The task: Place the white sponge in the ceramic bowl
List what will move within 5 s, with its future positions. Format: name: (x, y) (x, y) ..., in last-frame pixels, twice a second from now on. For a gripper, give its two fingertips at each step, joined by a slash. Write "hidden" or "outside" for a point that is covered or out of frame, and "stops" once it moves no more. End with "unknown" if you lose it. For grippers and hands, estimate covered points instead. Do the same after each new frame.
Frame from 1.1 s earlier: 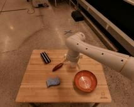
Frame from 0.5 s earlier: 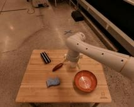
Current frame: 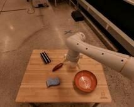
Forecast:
blue sponge: (53, 82) (53, 82) (53, 82) (53, 82) (53, 82) (53, 82) (53, 82) (51, 83) (50, 83) (53, 78) (63, 76)
robot's right gripper: (77, 68)/(63, 63) (77, 68)/(63, 63) (71, 73)/(56, 69) (64, 76)/(50, 75) (60, 78)/(46, 78) (57, 78)/(44, 80) (56, 78)/(46, 79) (54, 78)/(50, 78) (54, 77)/(50, 78) (57, 73)/(53, 73) (67, 70)/(63, 70)

